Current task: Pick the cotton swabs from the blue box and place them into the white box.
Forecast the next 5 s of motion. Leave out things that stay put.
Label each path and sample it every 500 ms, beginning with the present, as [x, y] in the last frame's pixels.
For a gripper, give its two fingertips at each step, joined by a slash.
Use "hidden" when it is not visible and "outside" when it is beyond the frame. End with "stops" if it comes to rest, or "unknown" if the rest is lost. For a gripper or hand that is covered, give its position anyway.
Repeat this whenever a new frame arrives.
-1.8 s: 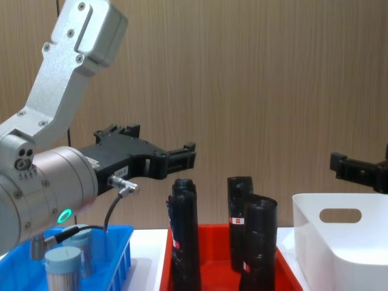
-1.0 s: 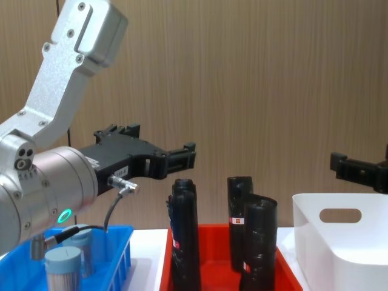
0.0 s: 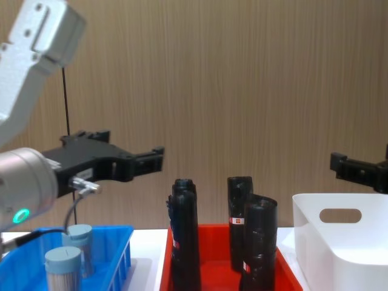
toothpick jar with blue lid: [64, 278] [64, 278] [64, 278] [64, 278] [64, 278] [64, 278] [65, 277] [66, 262] [67, 242] [70, 221] [90, 209]
left gripper: [161, 159]/[106, 139] [105, 177]/[48, 164] [75, 216]/[18, 209] [75, 231]/[21, 227] [77, 243]/[28, 240] [87, 254]/[43, 250] [95, 259]/[54, 255] [95, 246]/[57, 241] [94, 228]/[57, 222] [96, 208]/[60, 202] [116, 196]/[82, 188]

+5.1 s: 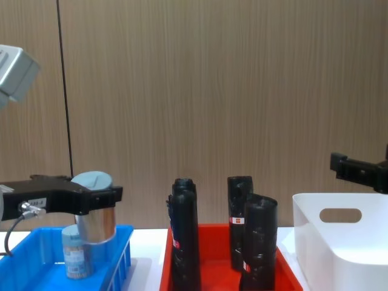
toothpick jar with blue lid: [95, 207] [121, 206] [157, 204] [178, 196] [186, 191] [187, 190] stops
left gripper: [120, 194]/[87, 186] [144, 193]/[115, 182] [176, 189]/[146, 177] [194, 178]/[168, 169] [200, 172]/[176, 165] [201, 170]/[177, 163] stops
right gripper: [333, 162]/[387, 153] [333, 162]/[387, 153] [333, 162]/[387, 153] [333, 162]/[387, 153] [327, 161]/[381, 152] [316, 160]/[368, 149] [305, 158]/[356, 147] [285, 169]/[326, 156] [264, 180]/[297, 165] [246, 193]/[273, 177] [226, 206]/[252, 189]

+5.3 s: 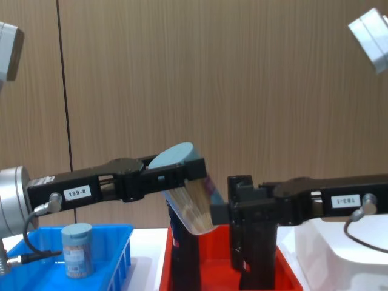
toothpick jar with blue lid: [189, 188] [189, 188] [189, 188] [187, 188] [185, 187] [183, 181] [198, 175] [226, 169] [277, 155] [327, 152] [342, 190]
right gripper: [213, 214]/[239, 195] [199, 219]/[225, 199] [186, 223]/[211, 202] [179, 221]/[201, 203] [177, 217]/[195, 203] [175, 212]/[193, 198] [191, 205]/[208, 192] [218, 196]/[235, 185] [271, 181]/[287, 172] [319, 176]/[337, 169] [334, 186]/[356, 177]

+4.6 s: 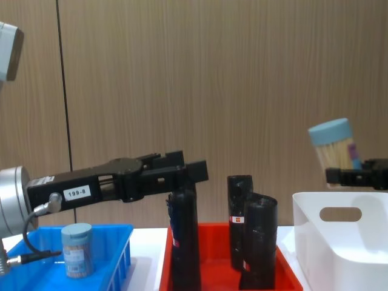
toothpick jar with blue lid: [336, 152] [343, 200] [349, 248] [351, 267] stops
left gripper: [205, 170]/[181, 159] [205, 170]/[181, 159] [205, 170]/[181, 159] [208, 173]/[181, 161] [212, 176]/[182, 164] [216, 180]/[183, 167] [221, 184]/[181, 169] [219, 182]/[173, 165] [209, 174]/[160, 154] [200, 165]/[147, 143] [193, 156]/[137, 134]
right gripper: [328, 176]/[347, 169] [335, 188]/[358, 179] [343, 201]/[370, 189] [341, 205]/[372, 191] [335, 203]/[367, 188] [328, 201]/[363, 186] [321, 192]/[364, 176] [326, 173]/[377, 161] [330, 167]/[383, 157] [333, 162]/[387, 153] [333, 162]/[387, 153]

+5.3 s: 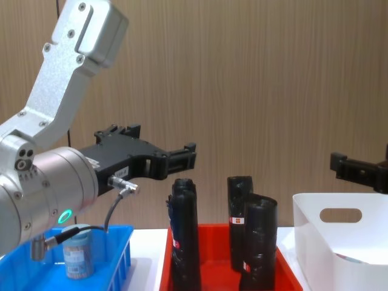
black garbage bag roll: [259, 246] [259, 246] [259, 246] [259, 246] [259, 246] [259, 246] [259, 245] [259, 242] [259, 239] [265, 204] [285, 172]
right gripper: [333, 162]/[387, 153] [323, 170]/[376, 159] [295, 186]/[343, 174] [277, 199]/[322, 186] [259, 211]/[301, 197] [248, 218]/[288, 204] [243, 220]/[281, 206] [245, 215]/[274, 204] [247, 210]/[267, 202] [253, 172]/[274, 164] [274, 138]/[295, 132]

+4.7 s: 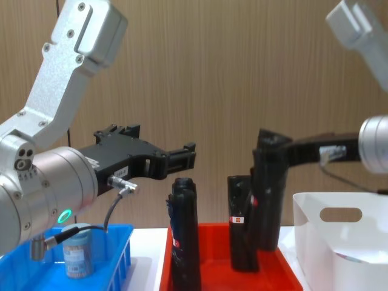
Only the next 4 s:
black garbage bag roll: [267, 190] [297, 159] [328, 136] [351, 191] [366, 234] [366, 249] stops
right gripper: [255, 156]/[276, 149] [287, 126]/[308, 120] [318, 105]/[339, 99] [335, 127]/[361, 120] [345, 144]/[379, 135] [345, 150]/[386, 139] [343, 155]/[386, 144] [339, 160]/[385, 149] [335, 163]/[386, 152]

